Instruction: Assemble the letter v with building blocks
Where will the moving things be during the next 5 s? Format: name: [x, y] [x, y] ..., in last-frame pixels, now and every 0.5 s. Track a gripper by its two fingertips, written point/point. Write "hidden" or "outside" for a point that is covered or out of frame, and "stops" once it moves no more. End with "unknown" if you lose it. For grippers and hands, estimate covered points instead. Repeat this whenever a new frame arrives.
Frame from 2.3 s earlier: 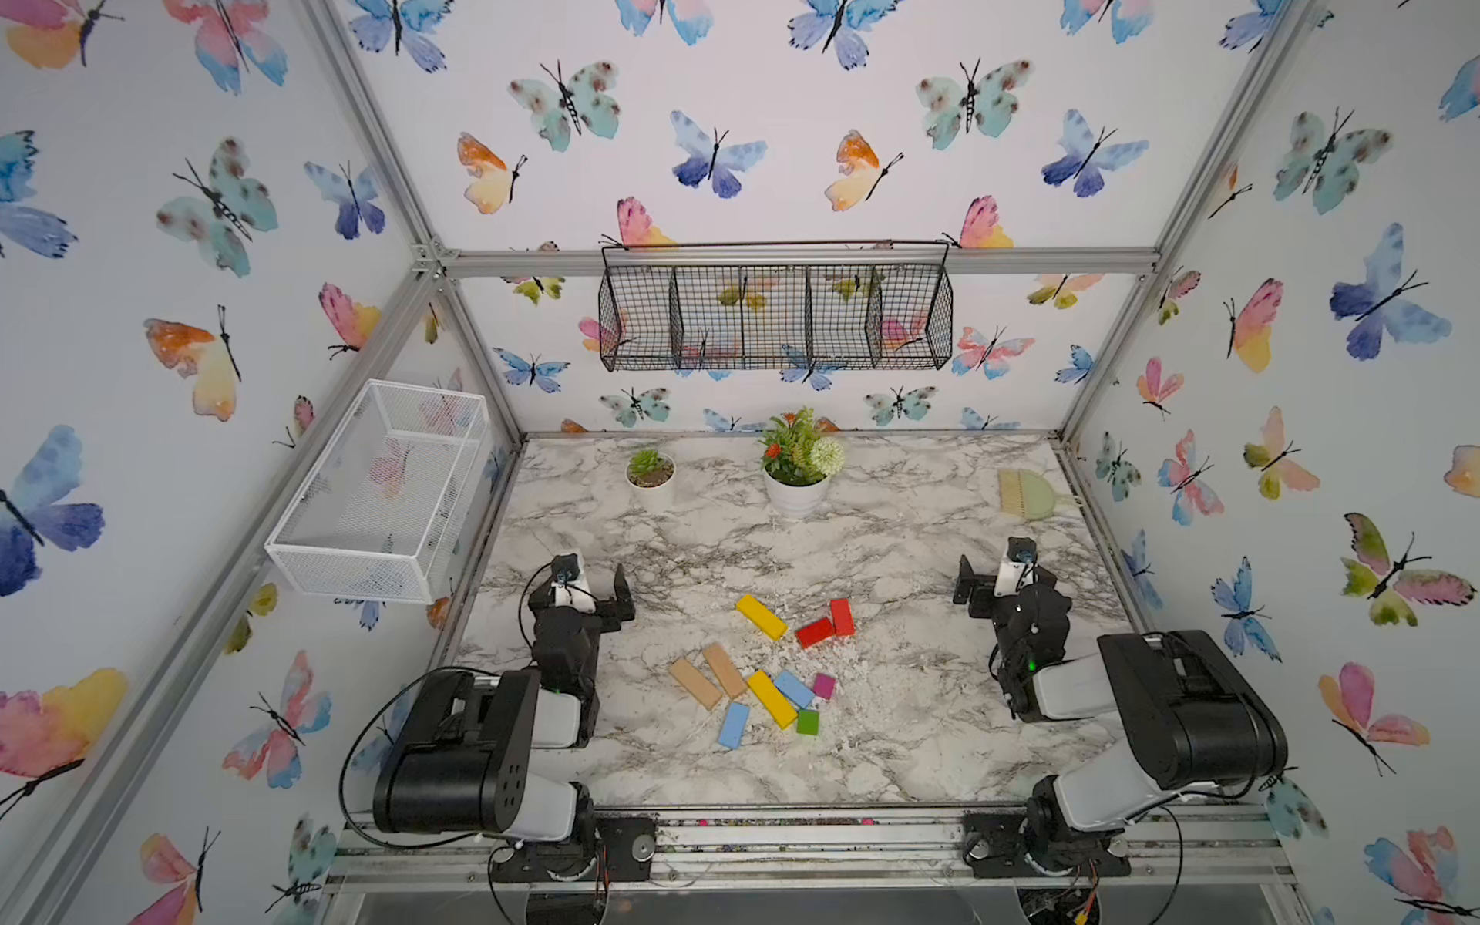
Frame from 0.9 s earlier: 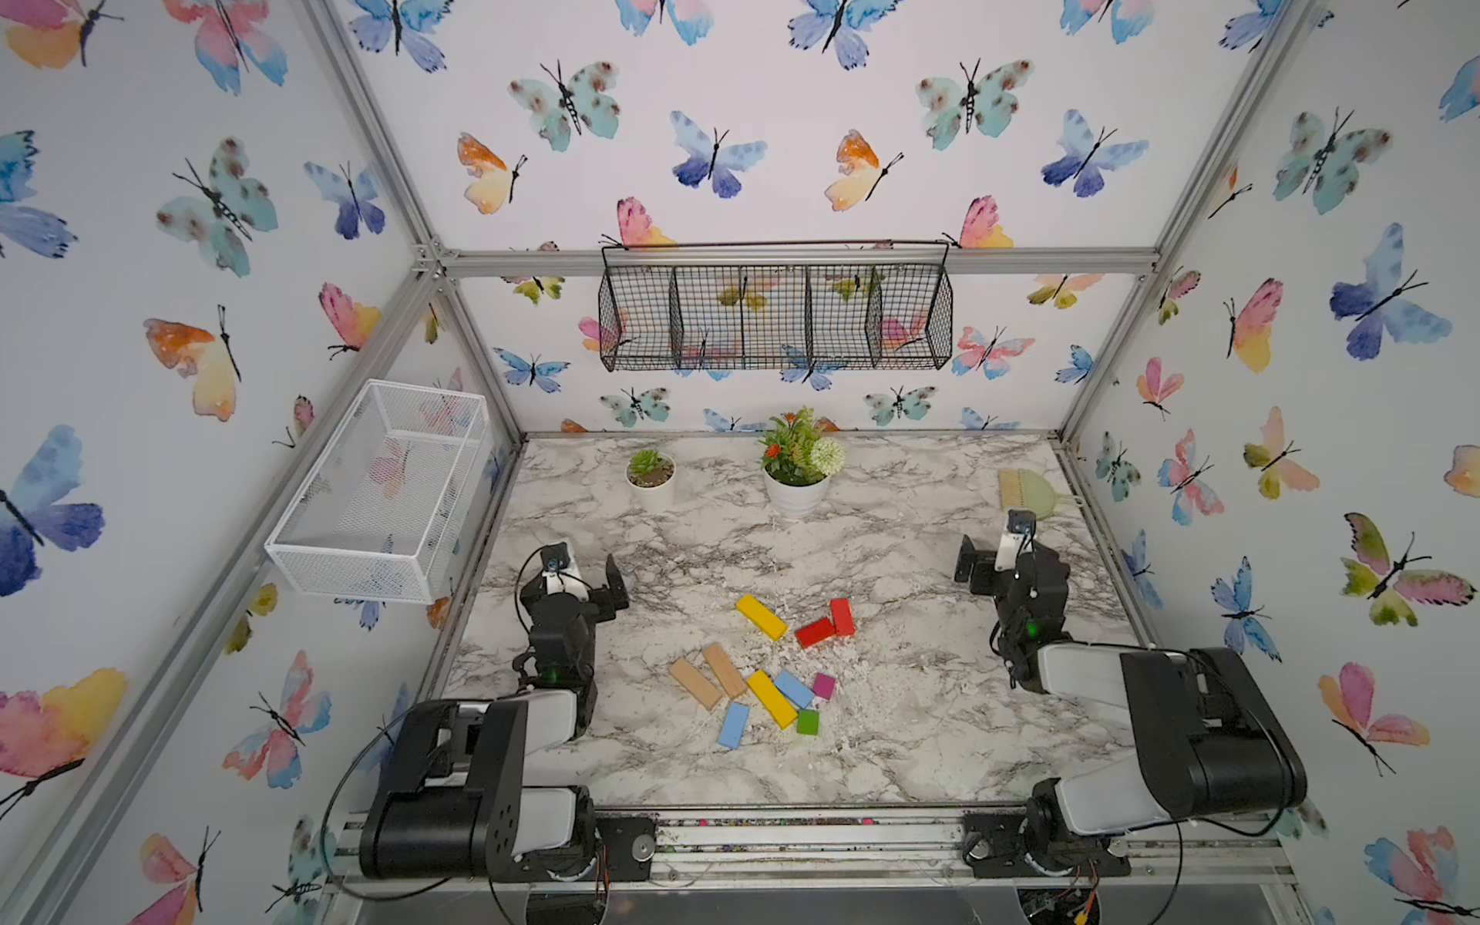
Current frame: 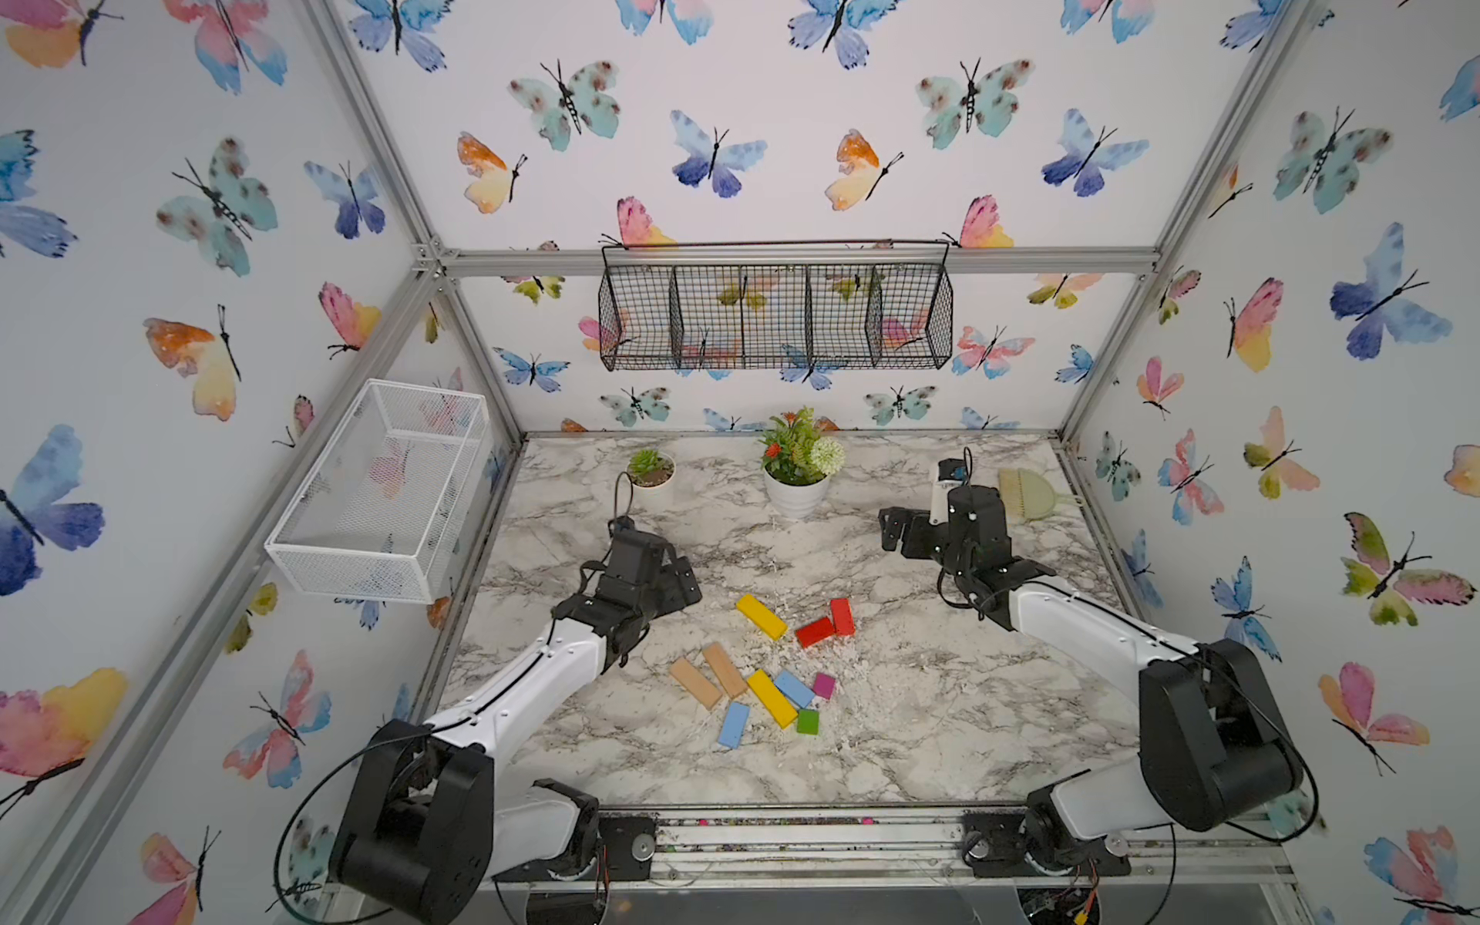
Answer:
natural wood block: [696, 682] [696, 682] [696, 682] [696, 682] [696, 682] [694, 683] [685, 689] [690, 682] [710, 663] [708, 653] [692, 651]
robot's left gripper: [634, 593]/[688, 574] [643, 660]/[691, 639] [647, 683]/[692, 662] [674, 679]/[710, 665] [689, 672]/[714, 662] [680, 683]/[706, 674] [675, 684]/[698, 676] [678, 680]/[696, 674] [711, 652]/[727, 646] [697, 644]/[712, 637] [679, 643]/[694, 635]
robot's right gripper: [886, 510]/[937, 515] [883, 539]/[935, 544] [881, 544]/[932, 549] [881, 545]/[932, 549] [881, 547]/[932, 551] [880, 556]/[930, 561] stops

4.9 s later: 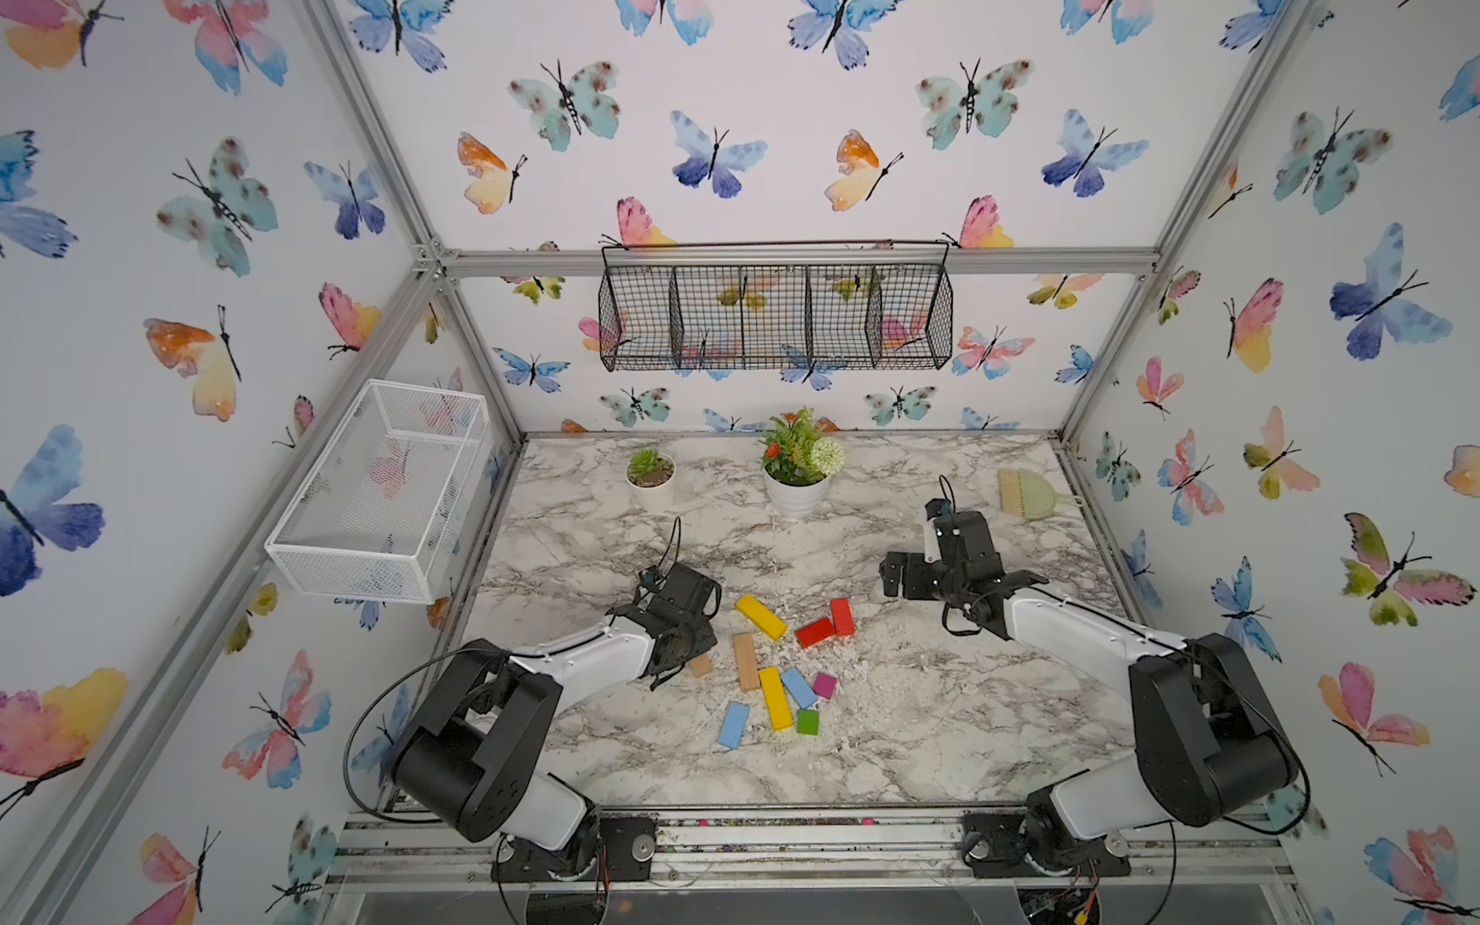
light blue block: [733, 724] [733, 724] [733, 724] [733, 724] [733, 724] [733, 724] [733, 724] [733, 724] [733, 724] [727, 722] [717, 696]
robot's left gripper: [682, 643]/[697, 636] [674, 640]/[689, 632] [675, 632]/[690, 624] [674, 631]/[694, 620] [661, 639]/[697, 622] [652, 644]/[705, 636] [687, 671]/[740, 678] [709, 705]/[756, 719] [711, 717]/[749, 728] [719, 719]/[738, 724] [709, 693]/[727, 692]

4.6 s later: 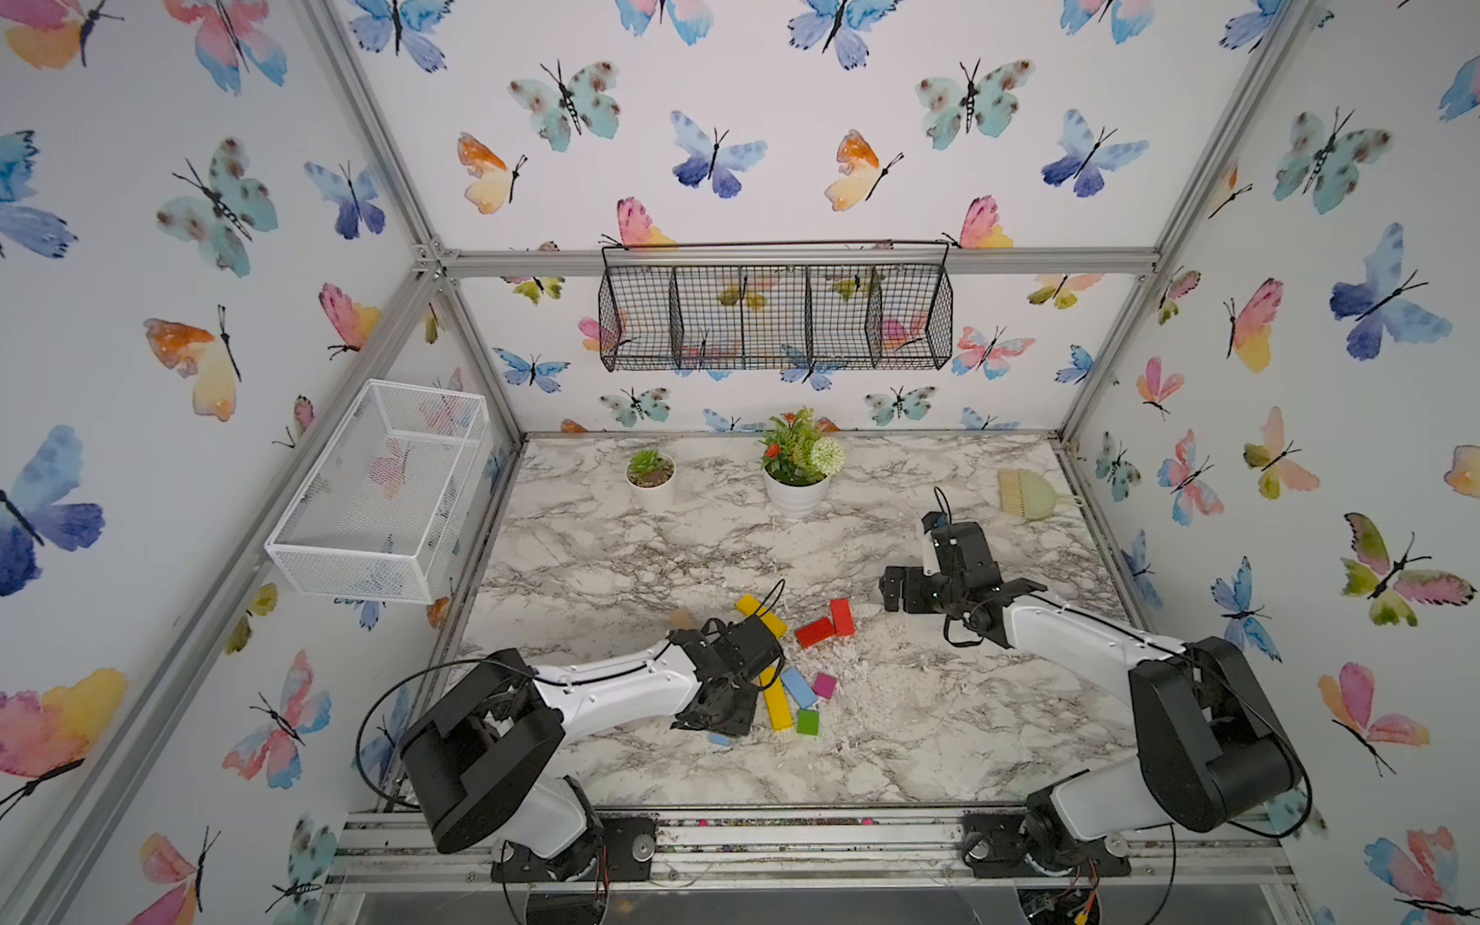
light blue block: [726, 721] [715, 689] [703, 687] stops
robot's left gripper: [719, 719]/[737, 723] [706, 684]/[724, 681] [694, 689]/[711, 684] [695, 688]/[712, 683] [695, 682]/[712, 676] stops

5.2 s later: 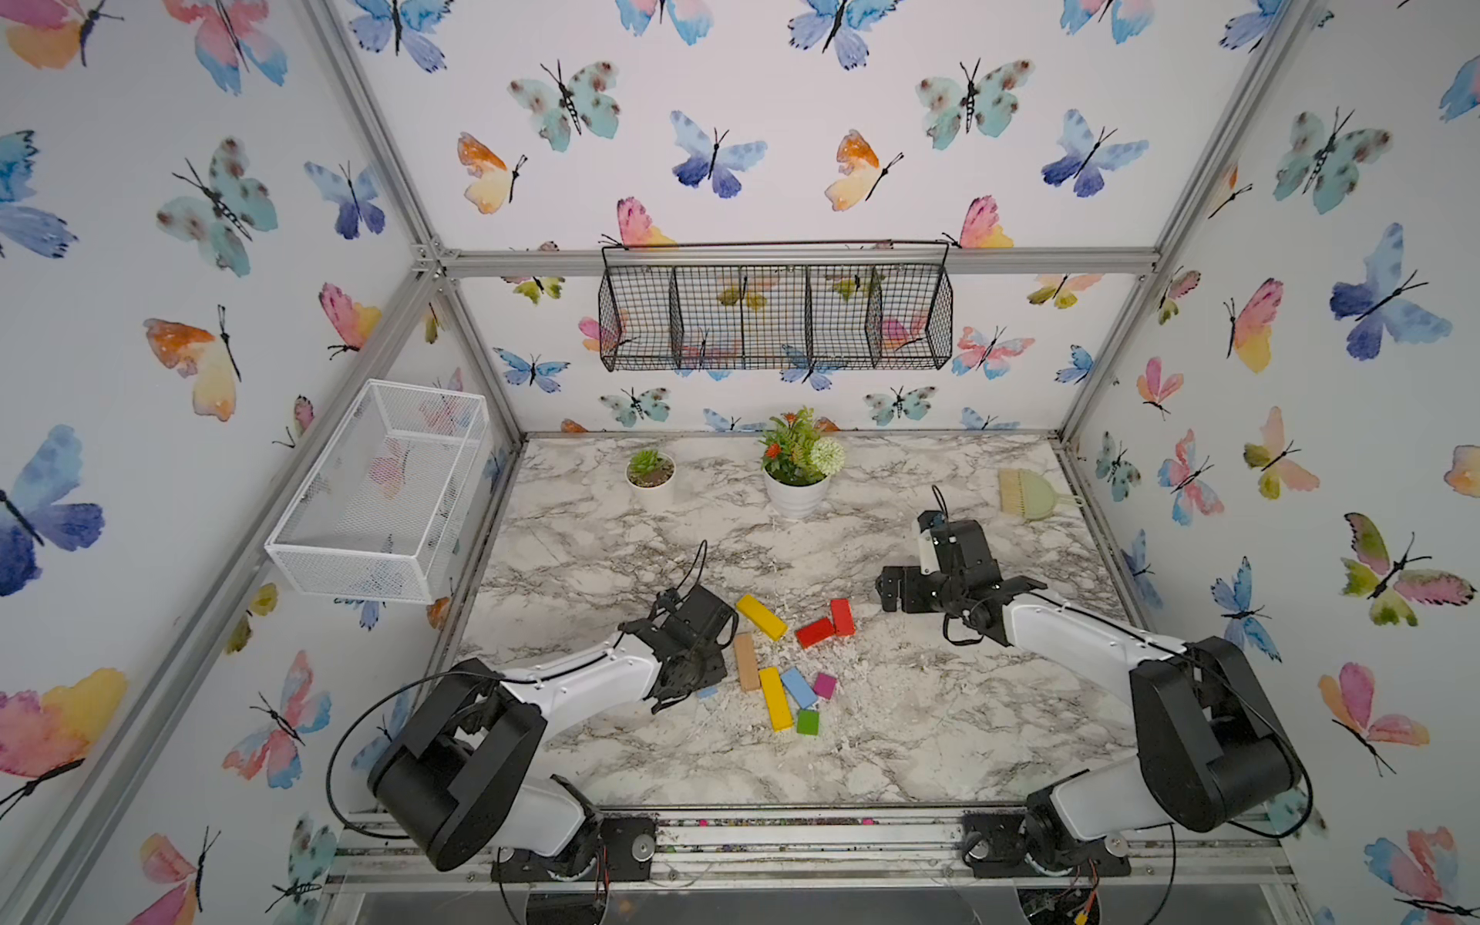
robot's left gripper: [690, 675]/[709, 668] [688, 674]/[714, 664] [673, 651]/[718, 634] [637, 583]/[699, 564] [590, 561]/[650, 535] stops
robot's right gripper: [879, 581]/[930, 580] [868, 587]/[918, 582] [814, 634]/[865, 615] [788, 692]/[841, 665] [790, 696]/[844, 673] [796, 706]/[850, 684] [789, 707]/[843, 684] [791, 707]/[844, 684] [795, 711]/[848, 686] [798, 727]/[850, 699] [799, 734]/[850, 706]

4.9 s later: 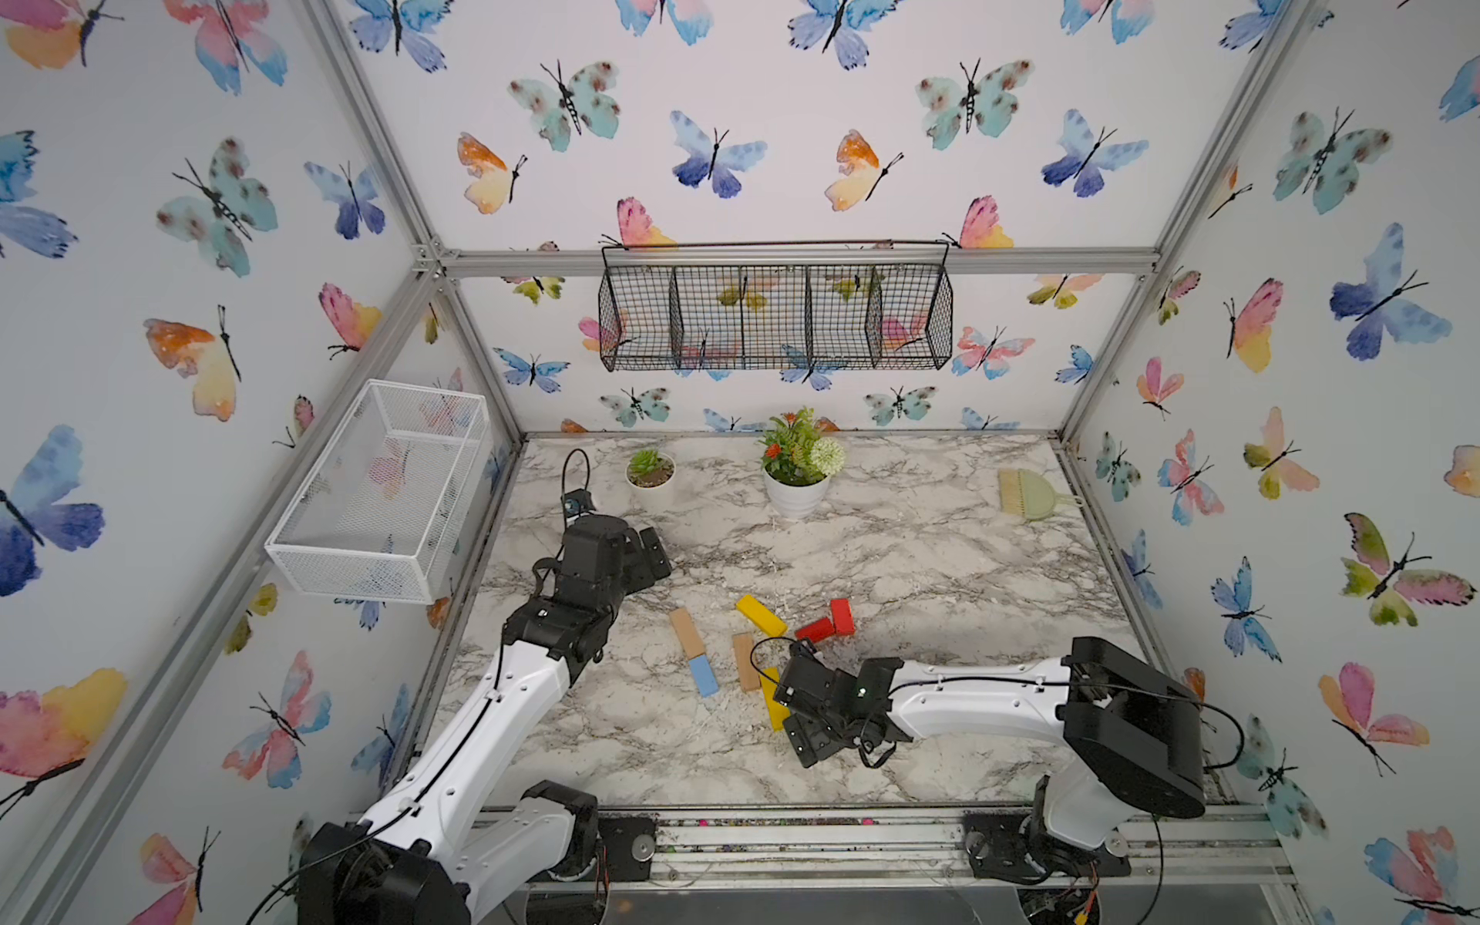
robot's right gripper: [799, 734]/[850, 706] [800, 734]/[850, 706] [810, 733]/[860, 706] [802, 735]/[844, 707] [800, 732]/[834, 708] [800, 727]/[831, 706] [804, 719]/[826, 705] [807, 717]/[823, 706] [813, 710]/[829, 699] [791, 689]/[807, 678] [744, 679]/[759, 666]

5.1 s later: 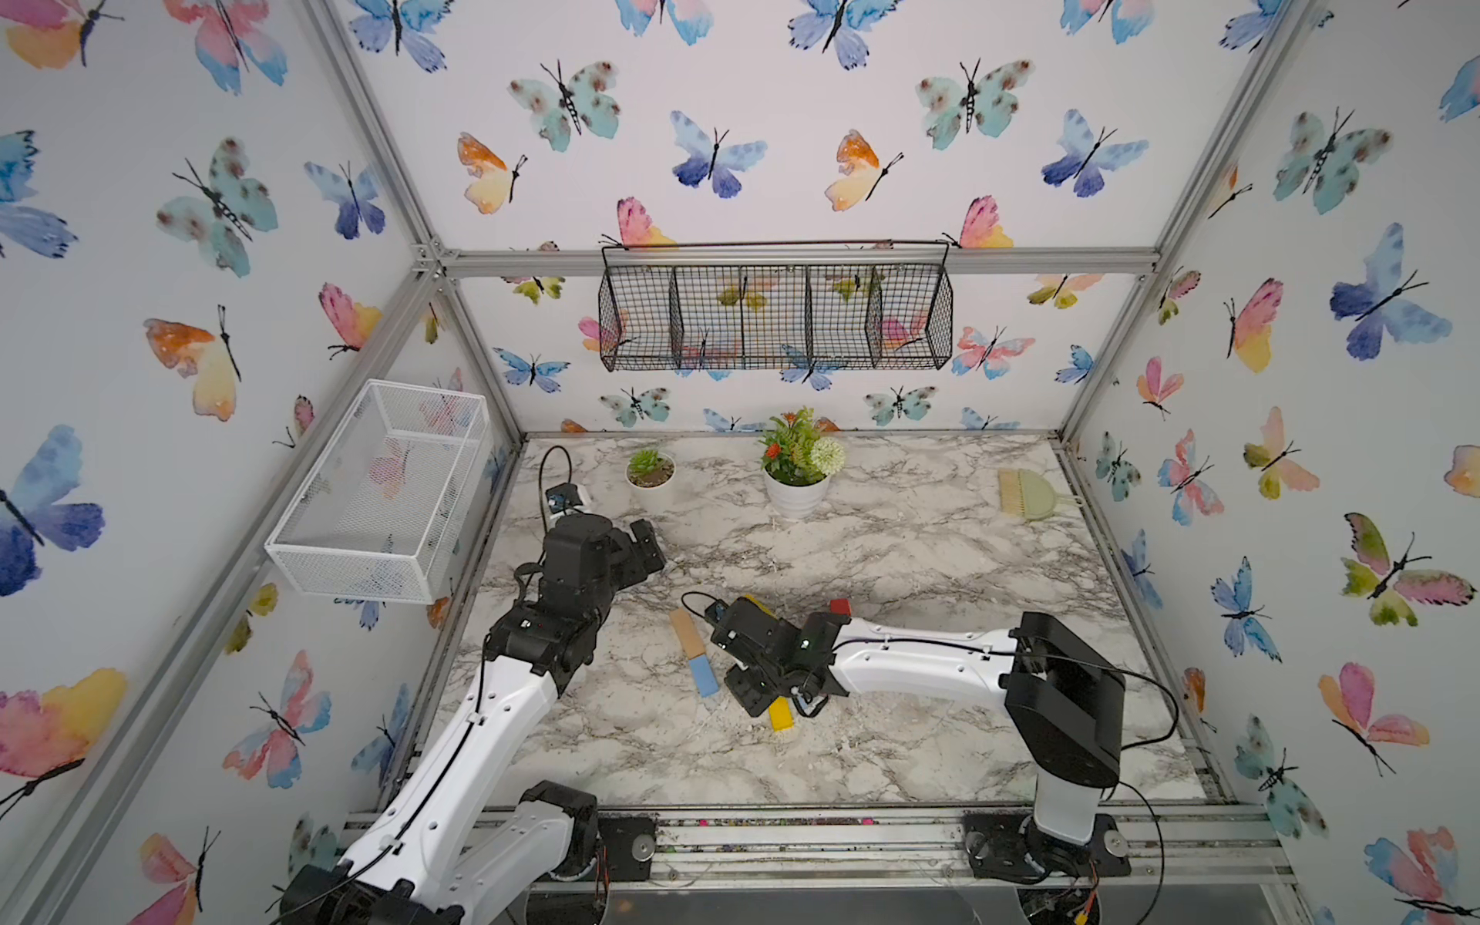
robot's right gripper: [737, 681]/[751, 668] [720, 698]/[734, 685] [713, 721]/[727, 708] [703, 720]/[718, 708] [708, 712]/[723, 701] [703, 709]/[719, 698] [699, 708]/[715, 697] [701, 706]/[717, 695] [701, 705]/[717, 695] [700, 707]/[721, 694] [697, 708]/[730, 686]

